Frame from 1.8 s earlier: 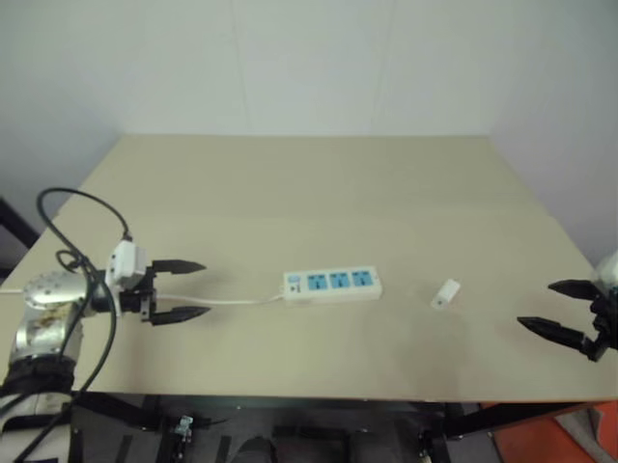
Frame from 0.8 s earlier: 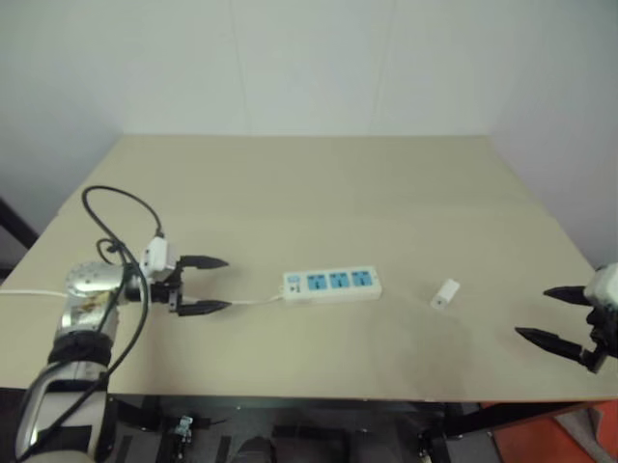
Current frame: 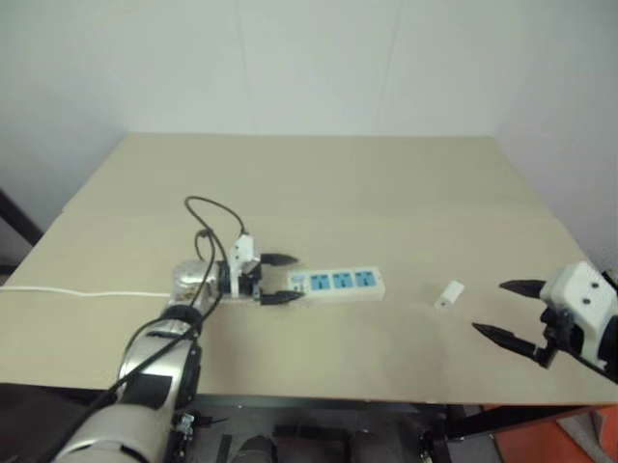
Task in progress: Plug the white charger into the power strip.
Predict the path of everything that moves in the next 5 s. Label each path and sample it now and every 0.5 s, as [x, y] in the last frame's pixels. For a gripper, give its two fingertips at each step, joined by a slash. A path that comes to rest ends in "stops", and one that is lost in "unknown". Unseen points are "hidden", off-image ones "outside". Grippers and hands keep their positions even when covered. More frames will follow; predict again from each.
white power strip with blue sockets: [336, 286] [335, 287] [334, 293] [332, 297] [334, 298] [334, 303] [335, 308] [333, 309] stops
white charger: [446, 294] [446, 294] [446, 294] [446, 294] [446, 294] [446, 294] [446, 294] [443, 295] [440, 296] [436, 295] [428, 290]
left gripper: [298, 260]/[305, 294] [299, 267]/[308, 301] [297, 281]/[305, 316] [298, 285]/[302, 320] [299, 285]/[303, 320] [299, 287]/[300, 319] [299, 290]/[300, 322] [297, 291]/[298, 324] stops
right gripper: [499, 286]/[472, 324] [506, 287]/[476, 324] [508, 284]/[477, 319] [508, 285]/[476, 319] [506, 282]/[475, 315] [486, 277]/[466, 320] [426, 288]/[446, 325] [413, 293]/[443, 322] [414, 295]/[446, 316] [414, 297]/[446, 310] [412, 294]/[434, 302]

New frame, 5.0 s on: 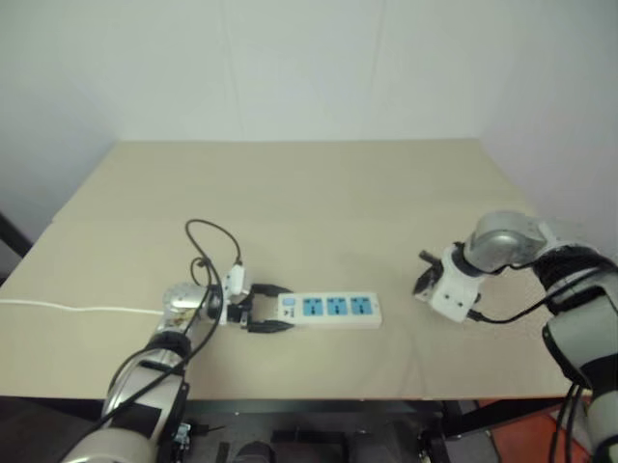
white charger: [428, 290] [378, 267] [329, 254] [317, 281] [317, 286] [318, 289] [318, 292] [318, 295] stops
right gripper: [412, 294]/[434, 302] [367, 259]/[373, 270] [324, 235]/[318, 248] [309, 263]/[304, 276] [308, 269]/[304, 283] [310, 272]/[306, 286] [310, 275]/[306, 290] [310, 279]/[306, 294] stops

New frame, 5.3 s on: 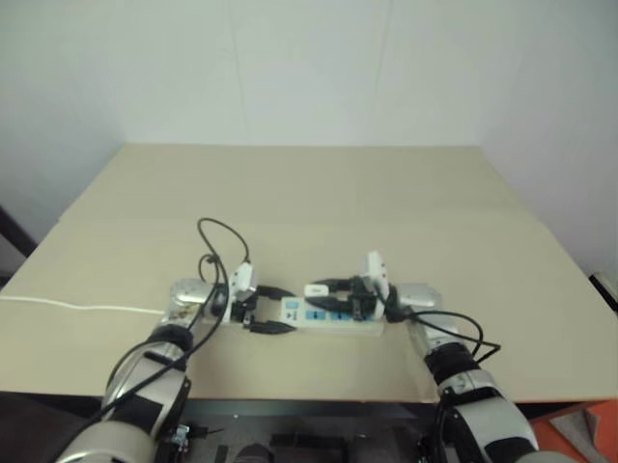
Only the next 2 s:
left gripper: [295, 296]/[296, 329] [296, 297]/[296, 332] [277, 269]/[274, 308] [214, 272]/[212, 312] [220, 280]/[218, 319]
right gripper: [309, 283]/[304, 299] [309, 281]/[304, 315] [350, 280]/[344, 316] [440, 283]/[436, 325] [445, 291]/[439, 334]

